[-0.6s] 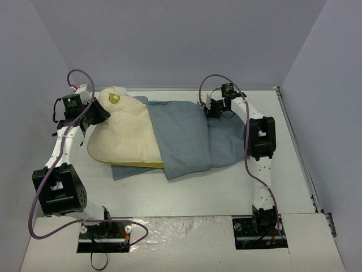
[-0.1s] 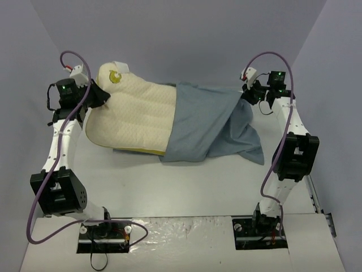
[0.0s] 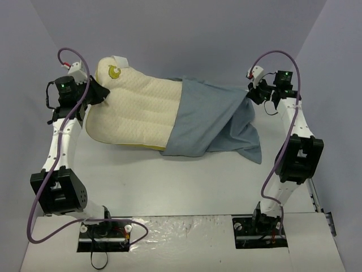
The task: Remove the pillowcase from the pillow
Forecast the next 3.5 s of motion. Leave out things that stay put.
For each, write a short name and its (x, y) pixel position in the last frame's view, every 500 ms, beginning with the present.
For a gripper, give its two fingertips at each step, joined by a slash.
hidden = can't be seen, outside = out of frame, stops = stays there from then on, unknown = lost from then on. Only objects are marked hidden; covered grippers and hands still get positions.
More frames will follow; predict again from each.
cream pillow with yellow trim: (143, 110) (124, 111) (106, 111) (111, 122) (128, 139) (134, 145) stops
blue-grey pillowcase: (212, 119) (223, 128) (235, 136) (241, 142) (245, 145) stops
robot's left gripper: (107, 91)/(108, 91) (83, 80)/(84, 80) (63, 85)/(64, 84) (97, 90)/(98, 90) (84, 126)/(93, 120) (99, 98)/(118, 92) (124, 122)/(142, 127) (118, 137)/(137, 143)
robot's right gripper: (246, 96)/(247, 95) (277, 99)/(278, 98) (303, 106)/(304, 105) (273, 117)/(274, 117) (275, 121)/(277, 121) (256, 115)/(267, 107) (256, 120)/(278, 115) (267, 129)/(292, 129)

